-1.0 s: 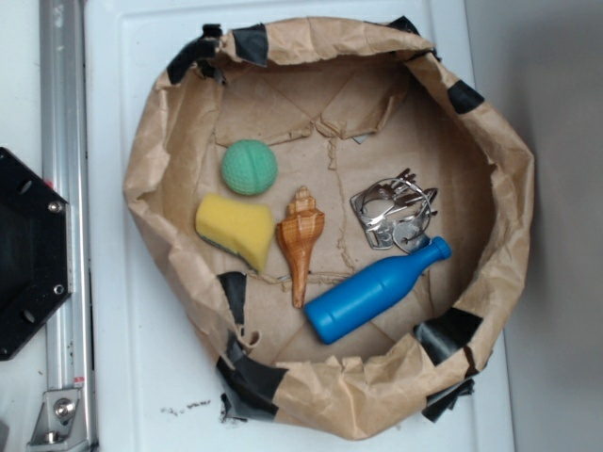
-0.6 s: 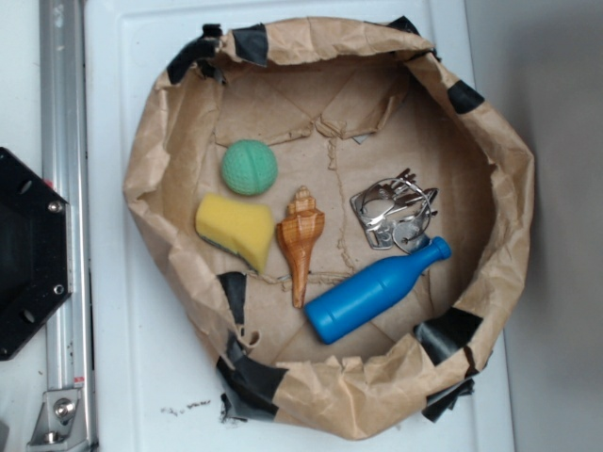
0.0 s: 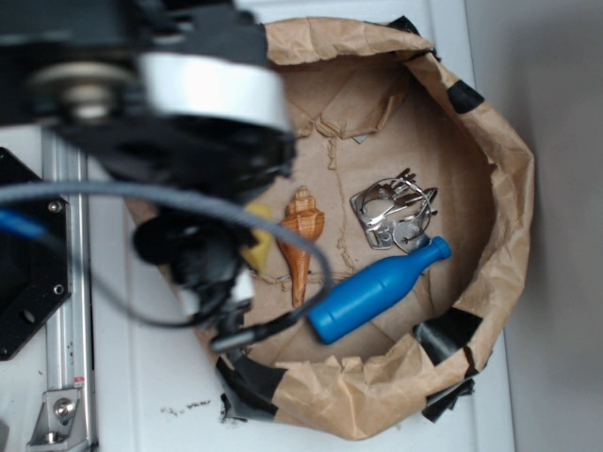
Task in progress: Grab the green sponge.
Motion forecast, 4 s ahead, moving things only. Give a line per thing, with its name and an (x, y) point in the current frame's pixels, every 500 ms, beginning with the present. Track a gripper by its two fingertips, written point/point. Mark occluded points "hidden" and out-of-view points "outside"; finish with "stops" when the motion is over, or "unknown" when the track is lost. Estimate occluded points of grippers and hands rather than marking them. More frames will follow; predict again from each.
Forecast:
yellow and green sponge: (236, 231) (236, 231) (236, 231) (236, 230) (241, 227) (241, 213) (240, 207) (302, 156) (345, 160)
black robot gripper: (229, 325)/(226, 127) (252, 305)/(245, 147) (240, 294)/(237, 160) (232, 283)/(228, 167) (236, 264)/(239, 179) (235, 234)/(245, 193) (233, 228)/(246, 186) (293, 185)/(308, 132) (334, 190)/(351, 134)

